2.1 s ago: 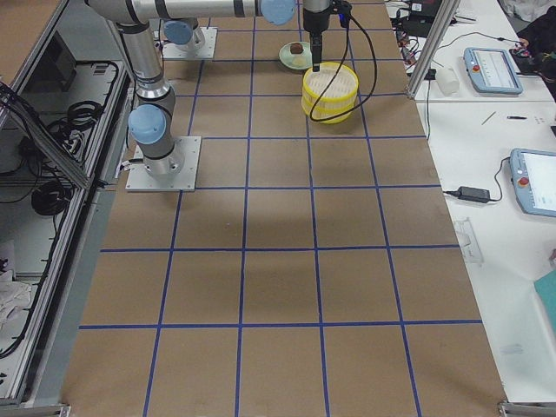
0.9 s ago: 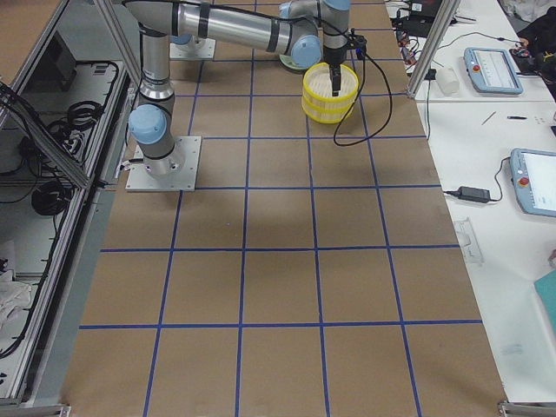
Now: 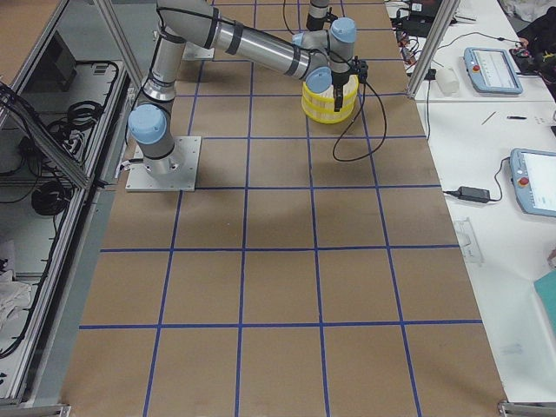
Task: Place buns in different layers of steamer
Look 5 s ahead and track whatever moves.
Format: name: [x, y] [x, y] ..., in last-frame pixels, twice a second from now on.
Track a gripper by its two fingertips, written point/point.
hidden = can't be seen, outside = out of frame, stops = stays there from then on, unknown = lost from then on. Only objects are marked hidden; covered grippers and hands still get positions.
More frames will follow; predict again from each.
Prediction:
yellow steamer upper layer: [330, 87] [332, 87] [335, 88] [336, 85] [338, 93] [339, 112] [338, 115] [338, 115] [339, 106] [341, 93] [342, 84]
left gripper: [337, 111]/[337, 105] [336, 109]/[336, 104] [335, 106]/[335, 103] [338, 105]/[338, 102] [340, 115]/[340, 112] [341, 133]/[341, 130] [341, 135]/[341, 133] [341, 136]/[341, 134] [341, 127]/[341, 124] [342, 114]/[342, 111] [342, 104]/[342, 102]
right gripper: [304, 54]/[314, 54] [302, 57]/[312, 57] [301, 59]/[311, 59] [309, 51]/[318, 51] [319, 49]/[328, 49] [329, 56]/[338, 56] [330, 62]/[339, 62] [329, 68]/[340, 68] [325, 60]/[336, 60] [320, 46]/[331, 46] [313, 38]/[325, 38]

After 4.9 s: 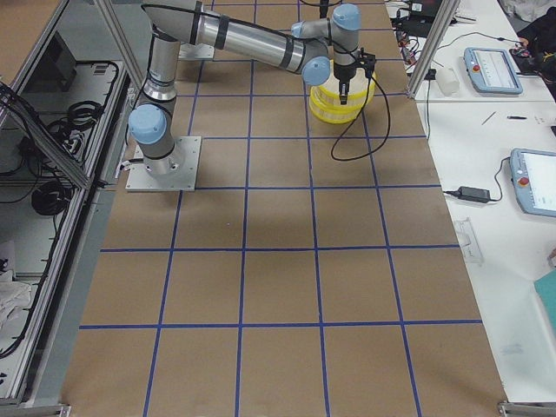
left gripper: [343, 104]/[343, 102] [340, 105]/[340, 102] [337, 105]/[337, 102] [336, 103]/[336, 100] stops
right gripper: [316, 36]/[328, 36] [306, 43]/[317, 43] [299, 48]/[310, 48] [300, 52]/[310, 52] [301, 53]/[311, 53] [303, 51]/[311, 51] [305, 37]/[313, 37] [306, 27]/[314, 27] [306, 24]/[314, 24] stops

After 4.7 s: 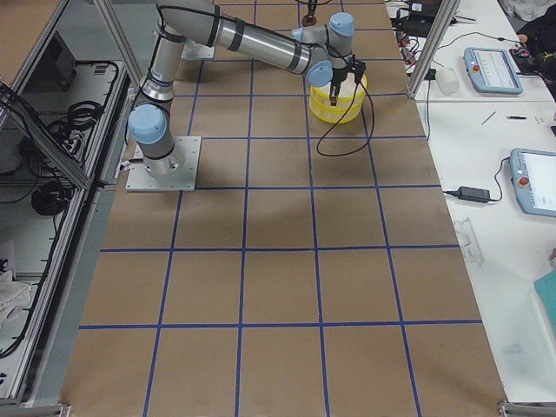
brown bun: hidden hidden hidden hidden hidden [339, 57] [340, 67] [345, 75] [350, 81] [352, 84] [354, 87]
left gripper: [333, 106]/[333, 101] [332, 102]/[332, 97] [331, 99]/[331, 93] [329, 95]/[329, 89] [315, 84]/[315, 78] [301, 72]/[301, 67] [296, 71]/[296, 66] [297, 75]/[297, 69] [299, 76]/[299, 70] stops
right gripper: [306, 20]/[314, 20] [310, 23]/[318, 23] [315, 26]/[323, 26] [319, 30]/[327, 30] [327, 41]/[334, 41] [334, 53]/[340, 53] [336, 64]/[344, 64] [337, 61]/[347, 61] [337, 60]/[348, 59] outside outside

